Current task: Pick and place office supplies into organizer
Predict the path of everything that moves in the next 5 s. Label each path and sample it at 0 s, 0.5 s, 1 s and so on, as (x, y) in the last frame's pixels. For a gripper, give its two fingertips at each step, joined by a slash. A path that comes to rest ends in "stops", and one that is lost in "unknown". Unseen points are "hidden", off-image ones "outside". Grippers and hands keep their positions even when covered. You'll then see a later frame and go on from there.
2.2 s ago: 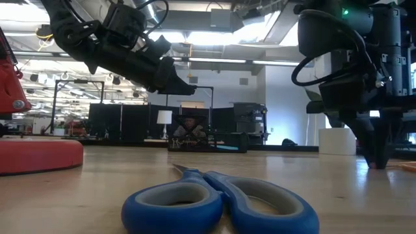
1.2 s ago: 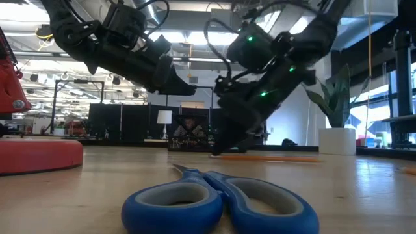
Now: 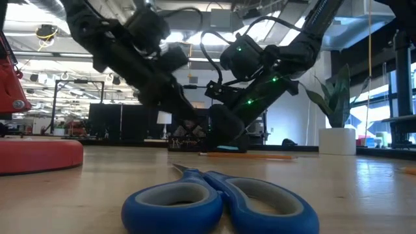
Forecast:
orange pencil: (248, 155) (248, 155) (248, 155) (248, 156) (248, 156) (248, 156) (248, 156) (248, 156) (248, 156) (246, 156) (261, 157)
robot's left gripper: (199, 116)/(198, 117) (198, 141)/(198, 144) (197, 149)/(196, 152) (200, 152)/(199, 156) (197, 155)/(197, 157) (195, 158)/(194, 160) (193, 161)/(192, 163) (192, 163)/(192, 164) (196, 159)/(196, 161) (191, 155)/(191, 155) (208, 167)/(208, 167)
robot's right gripper: (201, 149)/(201, 149) (200, 150)/(200, 150) (199, 149)/(200, 149) (198, 147)/(198, 147) (197, 145)/(197, 145) (225, 123)/(225, 123) (240, 111)/(240, 111) (255, 107)/(255, 107) (271, 95)/(271, 95) (273, 89)/(273, 89) (274, 90)/(274, 90)

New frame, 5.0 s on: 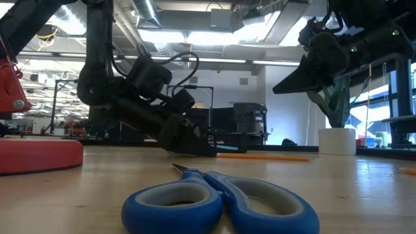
orange pencil: (261, 157) (261, 157) (260, 157) (254, 153) (247, 139) (239, 124) (219, 111) (200, 98) (183, 91) (175, 94) (176, 100)
robot's left gripper: (208, 167)/(208, 167) (210, 167)/(210, 168) (209, 168)/(209, 169) (210, 167)/(210, 167) (209, 155)/(209, 155) (201, 120)/(201, 120) (179, 93)/(179, 93) (170, 81)/(170, 81) (154, 67)/(154, 68) (148, 77)/(148, 78) (145, 82)/(145, 82)

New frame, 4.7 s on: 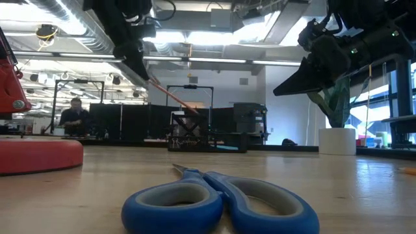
orange pencil: (174, 98) (177, 101) (181, 105) (182, 107) (183, 110) (184, 116) (186, 120) stops
robot's left gripper: (148, 80)/(148, 80) (146, 89)/(145, 89) (151, 96)/(151, 96) (155, 97)/(155, 97) (157, 88)/(157, 88) (161, 96)/(161, 96) (166, 103)/(166, 103) (168, 101)/(167, 103) (182, 87)/(181, 88) (182, 67)/(182, 65) (159, 70)/(158, 68)
robot's right gripper: (274, 92)/(274, 92) (274, 92)/(274, 92) (274, 92)/(274, 92) (274, 92)/(274, 92) (274, 92)/(274, 92) (274, 92)/(274, 92) (275, 93)/(275, 94) (275, 93)/(275, 94) (277, 98)/(277, 98) (283, 104)/(283, 104) (283, 104)/(283, 104)

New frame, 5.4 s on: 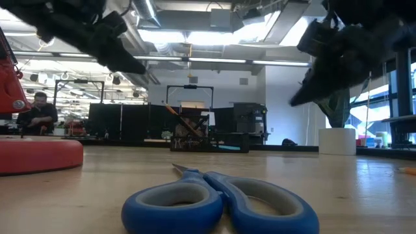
robot's right gripper: (288, 102)/(288, 102) (352, 87)/(351, 87) (352, 76)/(351, 76) (350, 85)/(342, 86) (346, 76)/(328, 79) (372, 79)/(335, 82) (413, 135)/(363, 130) outside/(395, 174) outside/(396, 175) outside/(394, 177) outside/(400, 177)

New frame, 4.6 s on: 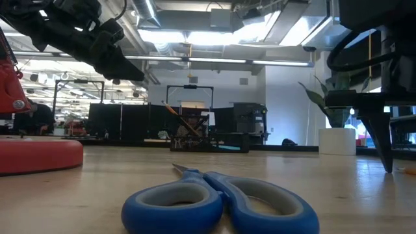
orange pencil: (410, 170) (412, 171) (405, 175) (312, 171) (243, 158) (219, 155) (210, 155) stops
robot's left gripper: (144, 79)/(144, 76) (144, 79)/(144, 76) (144, 79)/(144, 76) (144, 79)/(144, 76) (144, 78)/(144, 75) (157, 96)/(153, 94) (161, 148)/(157, 150) (163, 154)/(160, 156) (155, 153)/(153, 154) (163, 160)/(161, 160) (159, 162)/(158, 163)
robot's right gripper: outside/(394, 177) outside/(403, 178) outside/(414, 180) (370, 174)/(367, 174) (275, 153)/(275, 153) (249, 164)/(249, 164) (245, 163)/(245, 163) (242, 162)/(242, 162) stops

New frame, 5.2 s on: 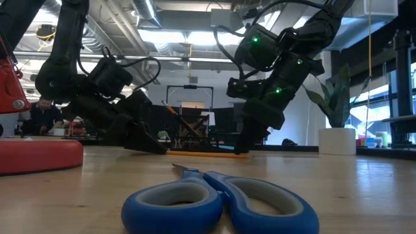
orange pencil: (208, 155) (208, 155) (208, 155) (208, 155) (208, 155) (206, 153) (202, 144) (201, 128) (195, 118) (186, 112) (176, 107)
robot's left gripper: (158, 162)/(157, 163) (158, 162)/(157, 163) (157, 163)/(157, 163) (157, 163)/(156, 163) (156, 163)/(156, 163) (156, 160)/(156, 160) (154, 141)/(154, 141) (158, 116)/(158, 116) (159, 87)/(159, 87) (151, 75)/(151, 75) (148, 87)/(148, 87)
robot's right gripper: (240, 161)/(240, 161) (240, 161)/(240, 161) (240, 161)/(240, 161) (238, 158)/(238, 158) (237, 141)/(239, 140) (247, 148)/(249, 147) (249, 149)/(251, 148) (262, 127)/(262, 127) (268, 102)/(268, 104) stops

